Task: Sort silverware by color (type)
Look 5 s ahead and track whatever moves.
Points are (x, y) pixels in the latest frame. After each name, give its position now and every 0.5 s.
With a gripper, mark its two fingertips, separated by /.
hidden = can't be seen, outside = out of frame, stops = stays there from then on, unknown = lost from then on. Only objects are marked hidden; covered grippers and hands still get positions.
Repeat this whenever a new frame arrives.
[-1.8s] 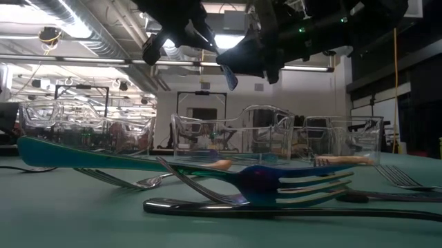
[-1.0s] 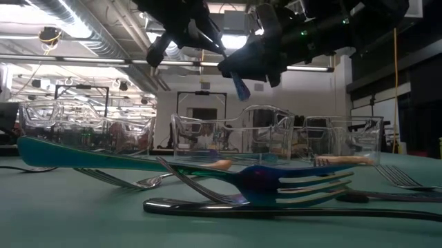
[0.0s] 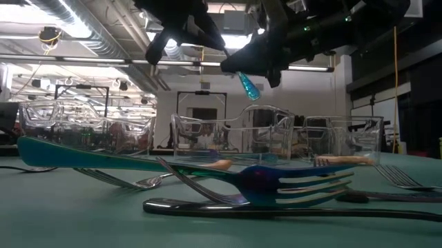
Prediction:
iridescent blue fork: (229, 59) (231, 54) (233, 56) (238, 79) (243, 108) (243, 137) (242, 136) (244, 146) (245, 154) stops
robot's left gripper: (222, 49)/(223, 48) (221, 46)/(222, 45) (217, 55)/(225, 47) (207, 65)/(215, 54) (205, 63)/(213, 53) (202, 67)/(209, 57) (201, 68)/(209, 58) (201, 68)/(209, 58) (186, 67)/(193, 54) (58, 96)/(64, 84) outside
robot's right gripper: (222, 67)/(222, 67) (226, 61)/(226, 61) (226, 59)/(226, 59) (234, 84)/(234, 84) (243, 111)/(243, 111) (241, 143)/(241, 143) (236, 142)/(236, 142) (236, 142)/(238, 143) (236, 142)/(238, 144) (237, 137)/(239, 139) (235, 88)/(236, 92)

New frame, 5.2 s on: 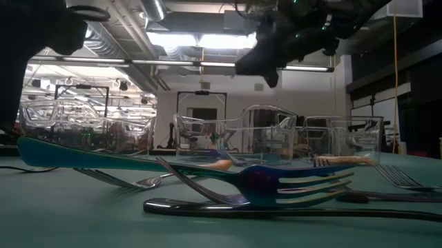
silver fork: (17, 169) (17, 169) (17, 169) (17, 169) (16, 169) (16, 159) (71, 105) (135, 53) (144, 50) (143, 68) (130, 85)
robot's left gripper: outside/(6, 120) outside outside outside outside outside (43, 98)/(43, 97) (134, 47)/(134, 47) (143, 54)/(143, 54) (144, 71)/(145, 71) (133, 85)/(133, 85)
robot's right gripper: (235, 65)/(236, 71) (240, 39)/(238, 47) (256, 51)/(253, 58) (262, 65)/(258, 70) (265, 103)/(262, 106) stops

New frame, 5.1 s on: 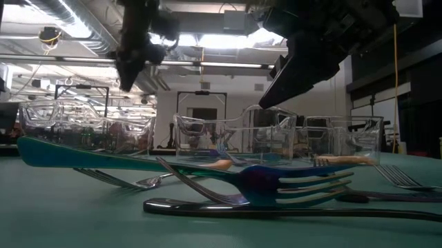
silver fork: (128, 87) (120, 110) (112, 132) (105, 150) stops
robot's left gripper: (127, 90)/(128, 90) (112, 127)/(112, 127) (109, 143)/(109, 143) (104, 151)/(104, 151) (103, 150)/(105, 151) (102, 150)/(105, 151) (116, 131)/(119, 132) (146, 102)/(149, 102) (157, 78)/(159, 76) (157, 19)/(157, 9) (141, 36)/(135, 22)
robot's right gripper: (265, 102)/(262, 106) (265, 102)/(262, 106) (265, 102)/(262, 106) (265, 102)/(262, 106) (265, 102)/(262, 106) (265, 102)/(262, 106) (272, 110)/(268, 113) stops

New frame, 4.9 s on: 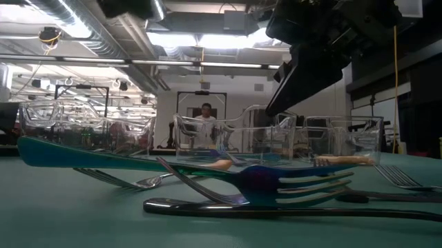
iridescent teal and purple fork: (193, 172) (193, 172) (193, 172) (192, 172) (183, 171) (193, 136) (245, 53) hidden hidden hidden hidden
robot's left gripper: (150, 15)/(146, 0) (101, 105)/(87, 99) (85, 129)/(69, 128) (74, 150)/(56, 152) (66, 178)/(54, 182) (62, 178)/(60, 178) (152, 74)/(152, 74) (234, 38)/(234, 38) (271, 26)/(272, 26) (298, 5)/(298, 5) outside
robot's right gripper: (271, 112)/(267, 114) (271, 111)/(267, 114) (270, 111)/(267, 113) (270, 111)/(267, 113) (270, 111)/(267, 113) (270, 111)/(267, 113) (292, 68)/(289, 72) (333, 11)/(330, 15) outside outside/(322, 2) outside

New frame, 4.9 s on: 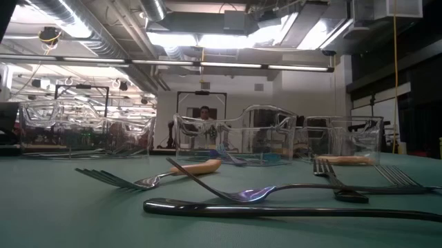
iridescent teal and purple fork: hidden hidden hidden hidden hidden hidden (295, 2) (274, 49) (247, 108) (244, 133) (241, 141)
robot's right gripper: outside outside outside outside outside outside outside (251, 51)/(251, 51) (244, 119)/(244, 119) (245, 146)/(245, 146) (241, 152)/(241, 152)

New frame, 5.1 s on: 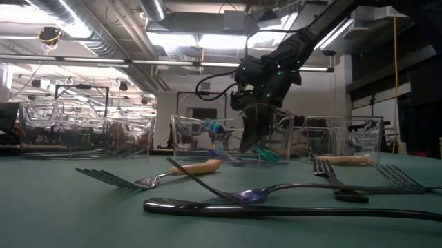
iridescent teal and purple fork: (240, 141) (240, 142) (241, 145) (241, 149) (242, 154) stops
robot's left gripper: outside outside outside outside outside outside outside (227, 83)/(238, 77) (156, 134)/(168, 131) (155, 163)/(167, 161) (166, 177)/(178, 175)
robot's right gripper: (241, 152)/(241, 152) (242, 153)/(242, 153) (240, 152)/(241, 153) (240, 151)/(241, 152) (245, 109)/(246, 111) (266, 70)/(266, 73) (292, 55)/(292, 58) (309, 43)/(308, 46) (315, 37)/(312, 42) (315, 29)/(310, 35) (314, 42)/(309, 47)

